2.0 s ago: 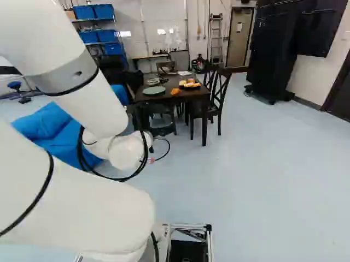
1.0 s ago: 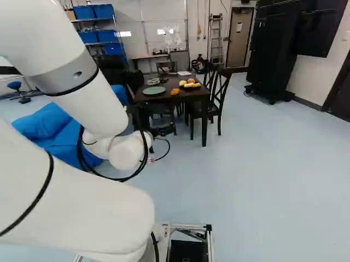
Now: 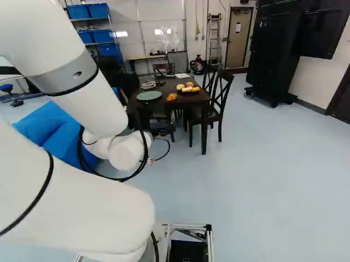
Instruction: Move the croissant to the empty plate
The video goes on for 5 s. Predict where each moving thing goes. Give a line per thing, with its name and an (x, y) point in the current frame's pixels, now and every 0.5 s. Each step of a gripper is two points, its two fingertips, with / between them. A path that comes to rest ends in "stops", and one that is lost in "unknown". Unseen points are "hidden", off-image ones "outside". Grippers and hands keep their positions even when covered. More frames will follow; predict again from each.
golden croissant: (172, 97) (168, 100) (165, 103) (164, 107) (167, 112) (169, 116) (169, 119) stops
black gripper with orange fingertips: (143, 123)/(173, 125) (143, 123)/(173, 125) (143, 123)/(173, 125) (143, 123)/(173, 125) (143, 123)/(173, 125) (143, 123)/(173, 125) (143, 123)/(173, 125) (144, 121)/(175, 124) (147, 117)/(177, 121) (150, 113)/(178, 119) (151, 109)/(178, 116)

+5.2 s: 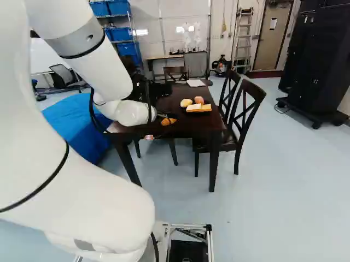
black gripper with orange fingertips: (151, 107)/(178, 115) (150, 102)/(175, 111) (150, 97)/(174, 107) (151, 97)/(174, 107) (154, 102)/(177, 111) (156, 107)/(178, 116) (158, 109)/(180, 115) (161, 111)/(182, 116) (161, 112)/(181, 117) (159, 110)/(180, 116) (157, 107)/(179, 113)

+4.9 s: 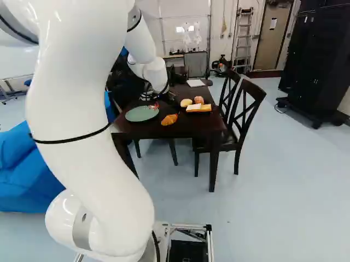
black gripper with orange fingertips: (157, 107)/(179, 113) (157, 108)/(179, 114) (157, 110)/(179, 115) (157, 112)/(179, 116) (161, 112)/(181, 116) (160, 113)/(180, 116) (160, 114)/(180, 115) stops

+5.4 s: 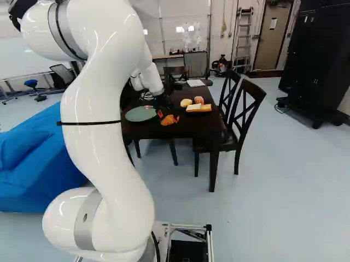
golden croissant: (169, 120) (168, 120) (168, 120) (168, 120) (167, 119) (165, 115) (160, 110) (155, 107) (150, 104) (144, 103) (142, 104)
black gripper with orange fingertips: (161, 117)/(177, 121) (163, 118)/(176, 121) (164, 118)/(175, 121) (164, 118)/(175, 120) (164, 117)/(175, 119) (161, 113)/(172, 115) (157, 107)/(167, 109) (152, 104)/(162, 106) (146, 102)/(157, 103) (140, 102)/(151, 102) (137, 103)/(148, 103)

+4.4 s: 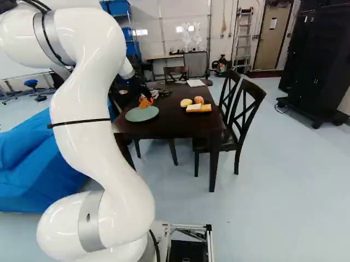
golden croissant: (145, 103) (142, 103) (143, 108) (143, 111) stops
black gripper with orange fingertips: (141, 102)/(151, 102) (137, 102)/(148, 103) (138, 106)/(149, 106) (139, 109)/(149, 109) (139, 111)/(150, 111) (139, 110)/(150, 110) (137, 109)/(151, 109) (135, 107)/(153, 106) (134, 104)/(152, 103) (134, 102)/(152, 101) (133, 102)/(151, 100)

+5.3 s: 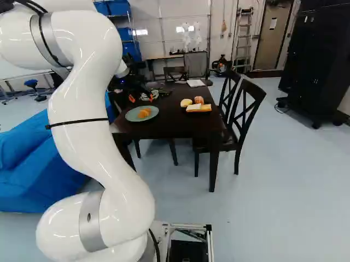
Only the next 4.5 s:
black gripper with orange fingertips: (133, 102)/(151, 100) (133, 103)/(152, 102) (134, 104)/(153, 104) (134, 106)/(155, 106) (135, 108)/(157, 109) (136, 110)/(161, 112) (137, 114)/(164, 116) (139, 117)/(168, 120) (141, 121)/(172, 123) (143, 123)/(173, 125)

